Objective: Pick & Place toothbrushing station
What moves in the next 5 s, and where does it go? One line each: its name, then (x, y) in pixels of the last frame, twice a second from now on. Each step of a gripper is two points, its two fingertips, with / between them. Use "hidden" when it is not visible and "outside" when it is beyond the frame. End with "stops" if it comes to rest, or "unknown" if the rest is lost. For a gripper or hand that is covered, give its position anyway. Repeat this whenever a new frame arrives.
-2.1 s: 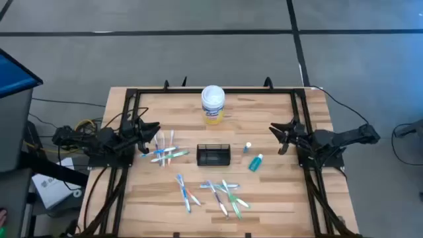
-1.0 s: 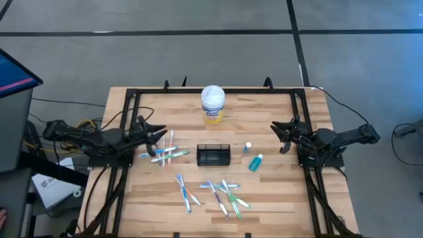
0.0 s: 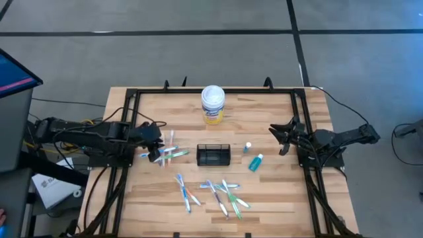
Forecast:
blue and white toothbrush: (159, 151) (159, 151) (159, 151) (159, 151) (158, 151) (159, 151) (163, 149) (171, 141) (184, 137) (194, 136) (200, 137)
robot's left gripper: (163, 142)/(164, 145) (160, 147)/(162, 150) (160, 146)/(163, 151) (160, 146)/(163, 152) (158, 145)/(161, 152) (159, 149)/(160, 151) (164, 146)/(164, 146) (172, 138)/(172, 138) (184, 135)/(184, 135) (194, 135)/(194, 135) (198, 136)/(198, 136)

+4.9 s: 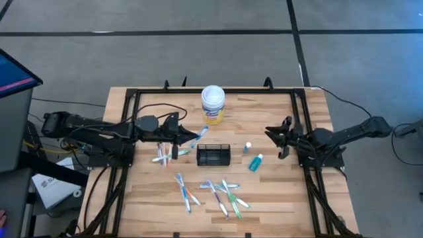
blue and white toothbrush: (200, 137) (200, 137) (198, 139) (198, 145) (196, 150) (196, 152) (195, 153) (194, 153) (194, 154) (196, 156) (199, 158)
robot's left gripper: (198, 136)/(198, 136) (199, 135)/(199, 135) (198, 139)/(198, 139) (197, 144)/(197, 144) (196, 148)/(196, 148) (195, 150)/(195, 150) (195, 150)/(195, 150) (195, 151)/(195, 151) (195, 150)/(195, 150) (195, 147)/(195, 147) (191, 142)/(191, 142)
robot's right gripper: (264, 131)/(265, 128) (246, 134)/(247, 130) (226, 135)/(228, 131) (214, 144)/(215, 140) (204, 149)/(205, 145) (201, 146)/(200, 142) (198, 145)/(197, 143) (198, 144)/(197, 142) (198, 144)/(198, 144) (200, 147)/(200, 147) (201, 153)/(201, 152)

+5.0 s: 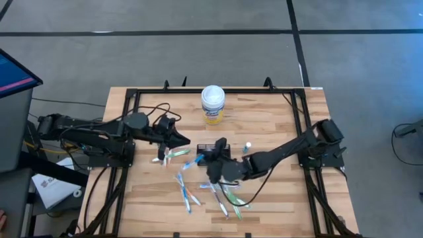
blue and white toothbrush: (199, 158) (210, 155) (218, 148) (222, 145) stops
robot's left gripper: (191, 142)/(191, 142) (191, 143)/(191, 144) (191, 145)/(191, 146) (192, 149)/(192, 149) (198, 152)/(198, 153) (199, 153)/(199, 154) (199, 156)/(199, 157) (199, 157)/(199, 158) (199, 157)/(199, 158) (196, 156)/(196, 157) (179, 150)/(179, 151)
robot's right gripper: (201, 153)/(201, 152) (210, 153)/(210, 152) (218, 145)/(218, 144) (221, 143)/(222, 142) (221, 144)/(221, 143) (220, 144)/(221, 143) (220, 145)/(221, 143) (220, 146)/(222, 141) (221, 144)/(224, 137) (227, 143)/(230, 135) (230, 143)/(233, 135)

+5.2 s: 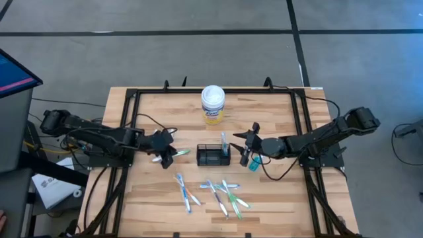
green and white toothbrush: (171, 155) (171, 155) (171, 155) (170, 156) (170, 156) (170, 155) (172, 155) (174, 155) (176, 156) (180, 160) (183, 163)
robot's left gripper: (176, 150)/(177, 153) (171, 151)/(173, 154) (167, 154)/(168, 157) (163, 156)/(165, 159) (163, 156)/(164, 158) (167, 156)/(167, 156) (169, 157)/(169, 157) (173, 158)/(173, 158) (174, 155)/(174, 155) (177, 155)/(177, 155) (179, 154)/(179, 154)
robot's right gripper: (229, 143)/(233, 135) (229, 142)/(232, 135) (229, 142)/(232, 135) (229, 142)/(232, 135) (229, 142)/(232, 135) (230, 142)/(232, 135) (230, 142)/(232, 136) (228, 147)/(229, 141) (211, 158)/(212, 152) (198, 161)/(199, 154) (191, 163)/(193, 152)

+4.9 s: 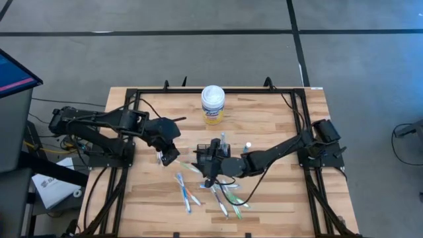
green and white toothbrush: (182, 163) (185, 162) (187, 163) (190, 165) (190, 165) (190, 165) (190, 165) (188, 166) (187, 169) (187, 172) (191, 171)
robot's left gripper: (179, 154)/(179, 154) (176, 158)/(176, 158) (173, 152)/(173, 156) (180, 151)/(179, 159) (183, 153)/(181, 160) (182, 155)/(180, 161) (181, 157)/(180, 157) (173, 163)/(173, 163) (172, 173)/(172, 173) (180, 177)/(180, 177) (185, 175)/(185, 175)
robot's right gripper: (192, 162)/(193, 151) (193, 171)/(194, 160) (194, 170)/(194, 161) (194, 170)/(195, 161) (195, 170)/(195, 161) (195, 170)/(195, 161) stops

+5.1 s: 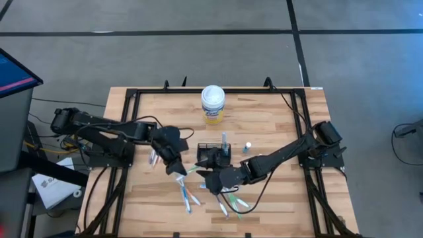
green and white toothbrush: (192, 171) (195, 169) (194, 168) (194, 167) (200, 168) (208, 157) (216, 148) (218, 147) (217, 146) (214, 148) (213, 149)
robot's left gripper: (186, 174)/(186, 175) (189, 173)/(189, 173) (192, 169)/(192, 169) (193, 167)/(193, 168) (189, 157)/(188, 159) (187, 156)/(186, 158) (189, 153)/(188, 155) (188, 156)/(188, 159) (189, 159)/(188, 162) stops
robot's right gripper: (197, 171)/(196, 164) (196, 167)/(195, 161) (196, 165)/(195, 163) (196, 165)/(196, 164) (198, 168)/(198, 167) (209, 157)/(209, 156) (214, 144)/(214, 143) (214, 144)/(215, 143) (215, 143)/(215, 143) (212, 147)/(212, 145) (211, 148)/(212, 146)

